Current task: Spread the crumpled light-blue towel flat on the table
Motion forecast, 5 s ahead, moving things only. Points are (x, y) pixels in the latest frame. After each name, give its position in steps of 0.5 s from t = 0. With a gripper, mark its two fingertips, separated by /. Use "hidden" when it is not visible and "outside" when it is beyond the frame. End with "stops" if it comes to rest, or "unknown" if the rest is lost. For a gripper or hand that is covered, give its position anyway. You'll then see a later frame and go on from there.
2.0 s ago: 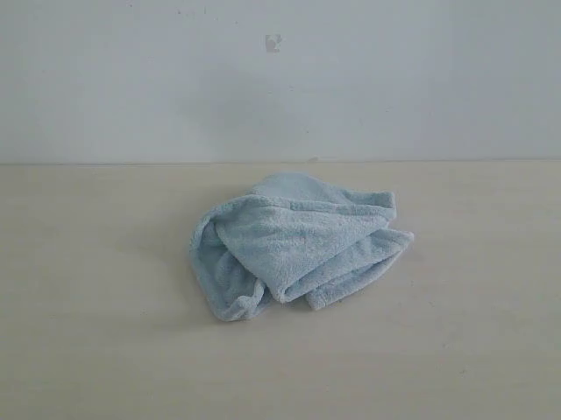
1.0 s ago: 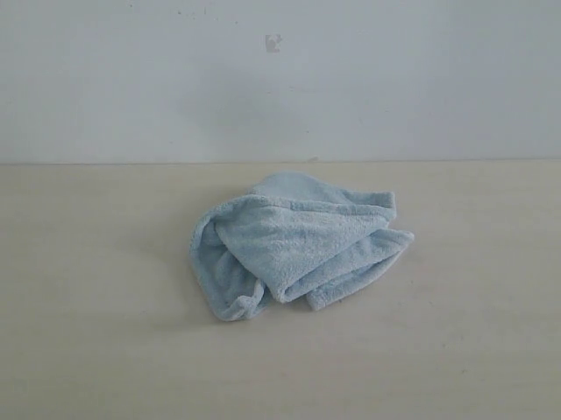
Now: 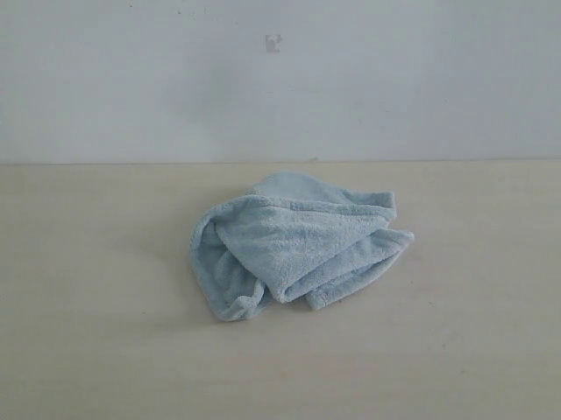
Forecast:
light-blue towel: (293, 244) (293, 244) (293, 244) (293, 244) (293, 244) (293, 244) (293, 244) (298, 244) (313, 242) (328, 240) (400, 274)
robot's right gripper: outside outside (501, 255)/(501, 255) (251, 300)/(251, 300) (236, 368)/(254, 326) (182, 320)/(187, 265) (211, 334)/(226, 288) (238, 313)/(239, 310) (266, 277)/(267, 274) (369, 77)/(372, 73) outside

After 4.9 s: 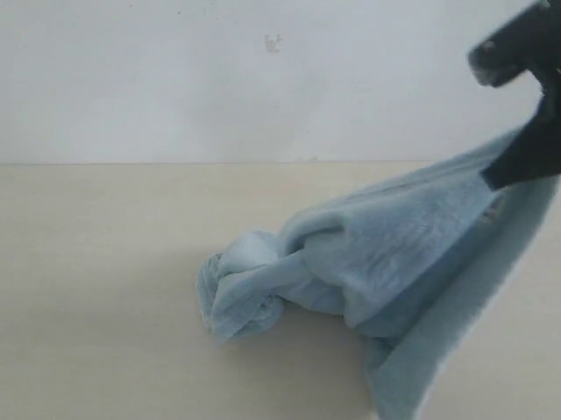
light-blue towel: (394, 270) (414, 286) (433, 302) (434, 303) (434, 303) (434, 289) (435, 274) (436, 265) (432, 273) stops
robot's right gripper: (542, 140)/(545, 138) outside outside (478, 200)/(527, 207) (364, 318)/(408, 307) (371, 367)/(413, 354) (385, 332)/(387, 331) outside outside (395, 201)/(408, 196) (532, 205)/(532, 205)

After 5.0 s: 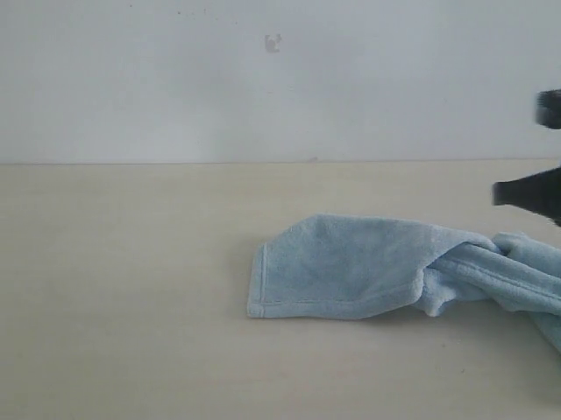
light-blue towel: (430, 276) (430, 276) (430, 276) (430, 276) (430, 276) (427, 276) (420, 270) (412, 285) stops
robot's left gripper: outside outside (141, 201)/(143, 201) (154, 228)/(156, 230) (212, 230)/(215, 231) (232, 271)/(263, 287) (230, 231)/(232, 232) outside (217, 262)/(228, 278) (217, 276)/(237, 310) (234, 300)/(244, 320)
robot's right gripper: (556, 213)/(556, 213) (533, 217)/(533, 217) (532, 248)/(533, 248) (530, 247)/(530, 247) (518, 241)/(518, 241) (517, 242)/(518, 242) (514, 238)/(515, 238) (520, 271)/(521, 271) (459, 295)/(460, 295) (456, 291)/(456, 291) (452, 289)/(452, 289)

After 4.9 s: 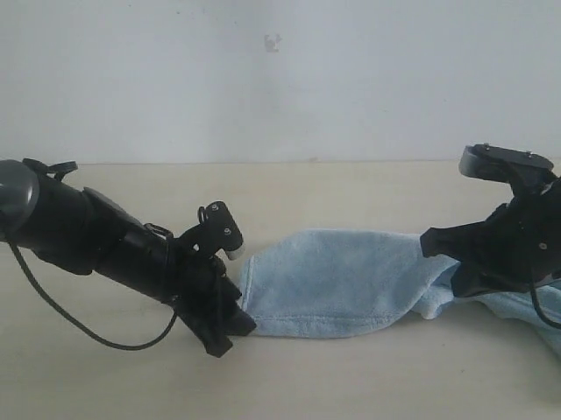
light-blue towel: (410, 290) (414, 280) (274, 293) (181, 304) (179, 304) (178, 302) (177, 300) (198, 284) (309, 313) (304, 300) (320, 301)
robot's left gripper: (231, 294)/(247, 324) (219, 253)/(221, 256) outside (13, 226)/(18, 229) (30, 216)/(36, 218) (36, 203)/(42, 204) (37, 202)/(42, 204) (39, 191)/(45, 192) (10, 167)/(16, 169) (7, 169)/(13, 171) (40, 172)/(46, 174)
robot's right gripper: (452, 289)/(452, 289) (449, 290)/(450, 290) (448, 269)/(448, 269) (397, 300)/(424, 290) (370, 329)/(395, 308) (368, 329)/(392, 309) (380, 335)/(381, 334) (377, 197)/(377, 197) outside outside outside

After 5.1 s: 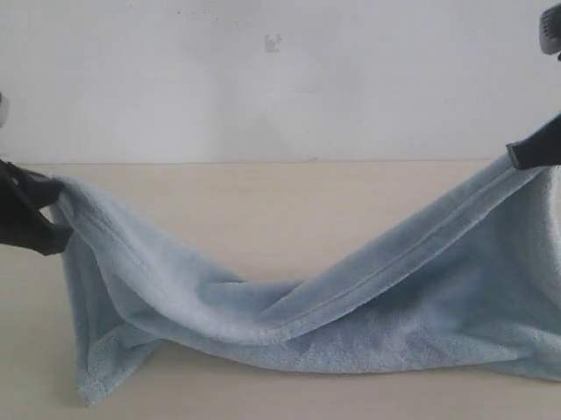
light-blue towel: (324, 302) (316, 319) (292, 294) (285, 355) (285, 372) (215, 291) (187, 286) (182, 313) (175, 315) (179, 317) (186, 321)
robot's left gripper: (49, 192)/(54, 195) (48, 234)/(53, 236) outside/(1, 139) outside outside outside/(1, 69) outside outside (131, 253)/(138, 256) (146, 290)/(149, 291) (157, 287)/(160, 288)
robot's right gripper: outside (544, 250)/(544, 250) outside outside outside outside (520, 175)/(521, 175) (376, 297)/(402, 296) (295, 340)/(334, 330) (321, 317)/(321, 317) (489, 364)/(489, 364)

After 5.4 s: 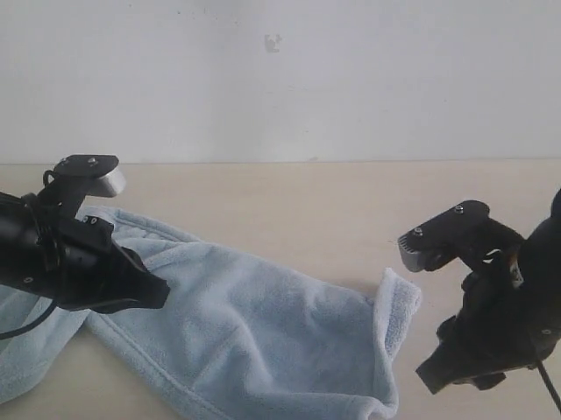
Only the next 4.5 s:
light-blue towel: (191, 324) (191, 324) (193, 324) (203, 310) (232, 313) (249, 321) (251, 321) (251, 321) (264, 327) (270, 329)
robot's left gripper: (162, 296)/(165, 297) (176, 285)/(179, 286) (179, 282)/(182, 282) (180, 281)/(183, 282) (185, 291)/(188, 291) (189, 294)/(192, 295) (183, 290)/(185, 291) (188, 298)/(190, 299) (162, 282)/(164, 284) (141, 258)/(144, 260)
robot's right gripper: (439, 375)/(474, 351) (344, 255)/(391, 240) (379, 301)/(425, 286) (407, 254)/(409, 253) (478, 210)/(480, 209) (529, 238)/(541, 235) (492, 207)/(521, 206) (456, 384)/(457, 384) outside outside

